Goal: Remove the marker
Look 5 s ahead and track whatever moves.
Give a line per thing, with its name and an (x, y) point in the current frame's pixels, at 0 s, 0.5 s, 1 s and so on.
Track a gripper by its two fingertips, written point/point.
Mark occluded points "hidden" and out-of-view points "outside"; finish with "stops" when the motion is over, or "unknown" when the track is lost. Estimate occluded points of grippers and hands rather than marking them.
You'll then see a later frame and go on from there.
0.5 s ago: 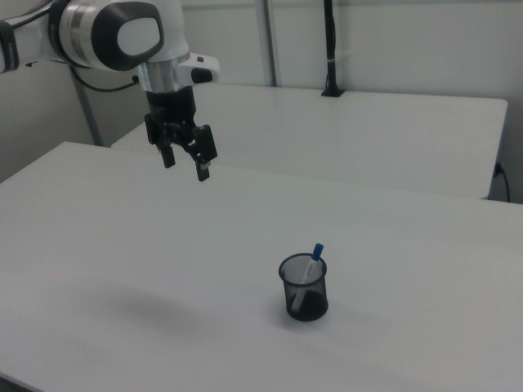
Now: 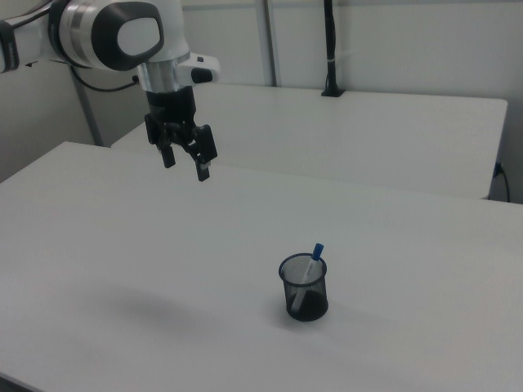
white marker with blue cap: (307, 277) (307, 277) (307, 277) (307, 277) (307, 277) (307, 277) (309, 273) (317, 260) (303, 240) (264, 212) (223, 235)
gripper: (205, 179)/(173, 167) (207, 181)/(175, 169) (219, 192)/(187, 180) (275, 227)/(240, 214) (318, 246)/(283, 232) (331, 259)/(304, 248) (328, 259)/(313, 253) (326, 255)/(320, 252) (335, 199)/(329, 196) (291, 168)/(284, 165) (231, 216)/(224, 213)

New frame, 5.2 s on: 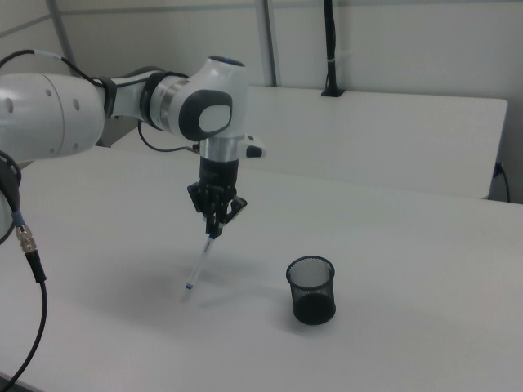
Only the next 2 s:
white marker with blue cap: (203, 257) (199, 285) (199, 286) (200, 286) (205, 288)
gripper: (219, 235)/(213, 233) (216, 260)/(207, 257) (230, 250)/(204, 242) (232, 187)/(201, 177) (222, 178)/(191, 167)

